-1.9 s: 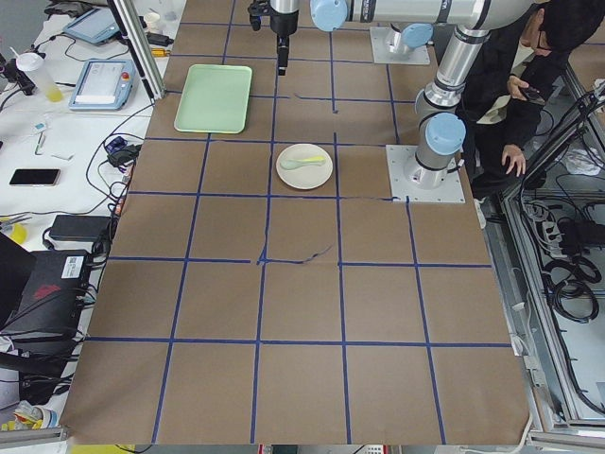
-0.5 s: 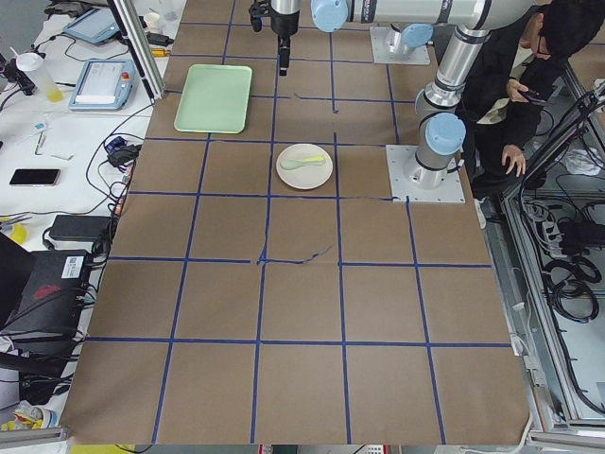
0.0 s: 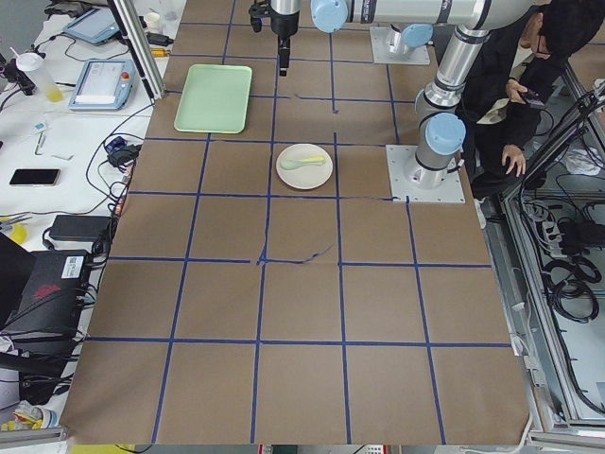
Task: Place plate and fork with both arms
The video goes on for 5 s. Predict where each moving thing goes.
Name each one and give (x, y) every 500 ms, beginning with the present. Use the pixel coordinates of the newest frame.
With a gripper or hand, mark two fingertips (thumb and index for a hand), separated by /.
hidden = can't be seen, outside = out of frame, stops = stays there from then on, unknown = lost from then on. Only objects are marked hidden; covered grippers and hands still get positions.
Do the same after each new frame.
white round plate: (304, 166) (304, 166) (304, 166) (304, 166) (302, 165) (296, 163) (290, 161) hidden hidden hidden hidden
robot's left gripper: (283, 76)/(282, 58) (282, 83)/(281, 65) (288, 142)/(285, 122) (304, 189)/(300, 171) (307, 196)/(303, 182) (305, 192)/(305, 189) (293, 180)/(292, 178) (261, 133)/(261, 132) (231, 104)/(231, 103) (225, 110)/(225, 108) (220, 115)/(220, 114)

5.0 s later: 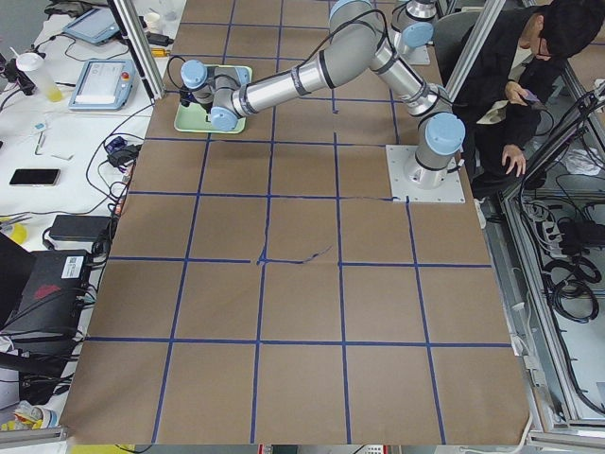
robot's left gripper: (219, 115)/(220, 114) (214, 115)/(214, 114) (212, 114)/(212, 113) (209, 117)/(210, 106) (224, 116)/(228, 96) (263, 79)/(263, 59) (294, 70)/(292, 53) (297, 74)/(295, 56) stops
robot's right gripper: outside outside outside outside outside outside outside outside outside outside (242, 20)/(243, 6)

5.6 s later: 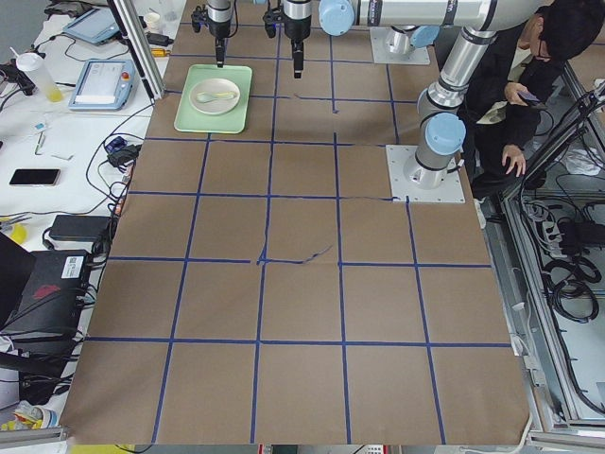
dark smartphone: (530, 99) (530, 99) (531, 101) (531, 103) (530, 104) (525, 105) (520, 106) (518, 106) (524, 103) (519, 101) (519, 101)
hand on the left: (527, 90)/(527, 105) (527, 90)/(527, 105) (528, 92)/(526, 106) (528, 94)/(525, 108) (527, 96)/(523, 109) (523, 96)/(517, 109) (518, 96)/(511, 109) (516, 96)/(509, 109) (522, 93)/(518, 108) (517, 91)/(514, 105) (517, 92)/(513, 106)
hand on the right: (502, 164)/(508, 173) (502, 164)/(508, 173) (502, 164)/(508, 173) (502, 164)/(508, 173) (508, 155)/(514, 164) (540, 112)/(546, 115) (572, 70)/(579, 67) (597, 36)/(603, 29) outside outside outside
robot's right gripper: (222, 67)/(222, 53) (220, 86)/(221, 76) (220, 91)/(220, 84) (219, 92)/(220, 85) (220, 94)/(221, 87) (221, 95)/(222, 88) (222, 95)/(222, 89) stops

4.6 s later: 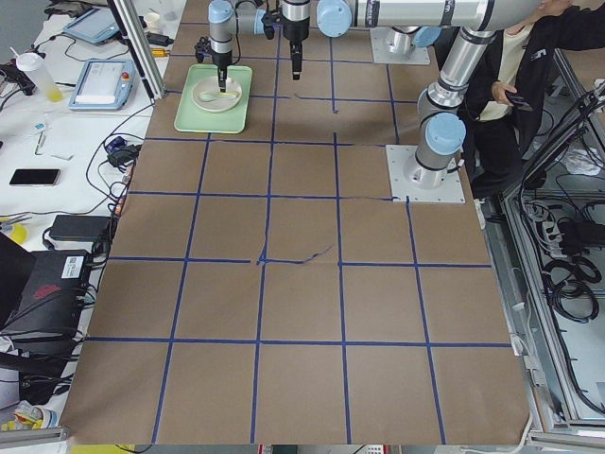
yellow plastic fork: (219, 93) (219, 93) (219, 93) (217, 89) (217, 83) (220, 77) (222, 71) stops
dark smartphone: (518, 100) (519, 102) (527, 114) (535, 124) (537, 130) (536, 137) (534, 144) (530, 145) (529, 136) stops
hand on the left: (516, 91)/(512, 105) (517, 92)/(513, 106) (527, 103)/(522, 117) (537, 112)/(530, 127) (539, 117)/(531, 132) (539, 124)/(530, 139) (538, 132)/(528, 146) (533, 132)/(523, 146) (532, 123)/(523, 138) stops
robot's right gripper: (225, 92)/(225, 87) (227, 95)/(227, 90) (229, 97)/(229, 92) (228, 94)/(228, 91) (222, 77)/(222, 73) (226, 66)/(226, 63) (230, 71)/(230, 68) (234, 74)/(235, 64) (247, 35)/(247, 21) outside outside

